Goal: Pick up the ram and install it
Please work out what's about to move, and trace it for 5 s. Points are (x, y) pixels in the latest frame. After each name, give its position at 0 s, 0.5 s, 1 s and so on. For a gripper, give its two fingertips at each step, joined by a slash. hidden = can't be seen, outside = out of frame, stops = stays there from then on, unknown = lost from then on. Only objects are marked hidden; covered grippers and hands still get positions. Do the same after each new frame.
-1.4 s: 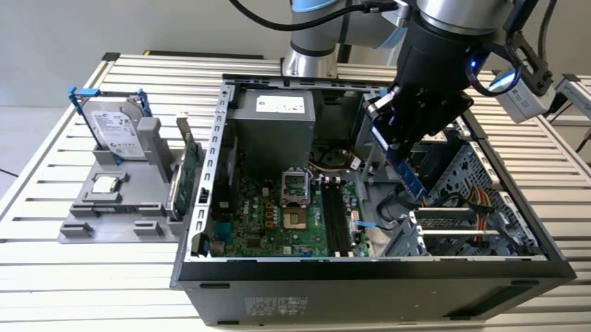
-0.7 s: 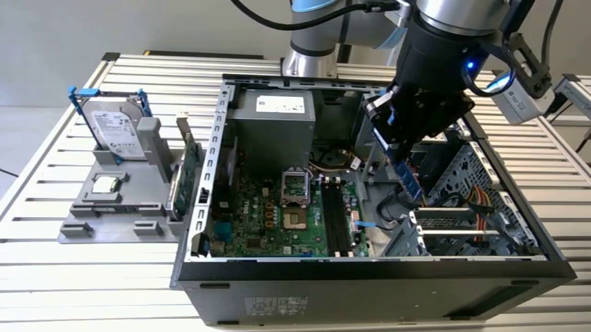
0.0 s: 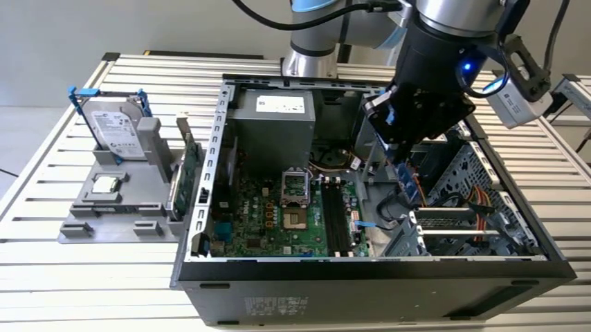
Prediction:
blue RAM stick: (396, 161) (396, 161) (396, 162) (395, 163) (394, 164) (393, 166) (392, 167) (392, 167) (390, 169) (388, 171) (385, 173)
gripper: (396, 159)/(396, 159) (396, 159)/(396, 159) (395, 160)/(395, 160) (394, 162)/(394, 162) (393, 164)/(393, 164) (393, 165)/(393, 165) (393, 165)/(393, 165) (393, 165)/(393, 165) (391, 166)/(391, 166) (387, 168)/(387, 168) (384, 169)/(384, 169)

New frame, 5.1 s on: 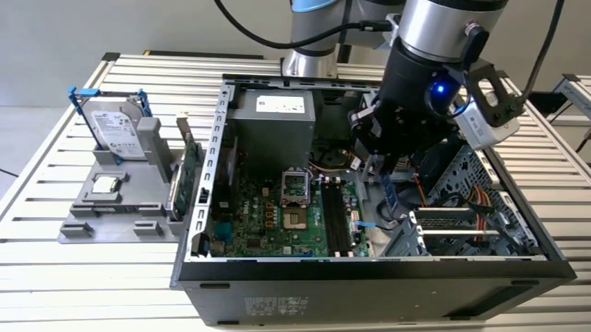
blue RAM stick: (384, 173) (381, 175) (377, 177) (373, 180) (370, 181) (370, 182) (368, 184) (366, 186) (363, 189) stops
gripper: (384, 170)/(384, 170) (379, 172)/(379, 172) (375, 176)/(375, 176) (373, 177)/(373, 177) (370, 178)/(370, 178) (370, 178)/(370, 178) (369, 179)/(369, 179) (366, 182)/(366, 182) (364, 185)/(364, 185) (362, 188)/(362, 188) (361, 190)/(361, 190)

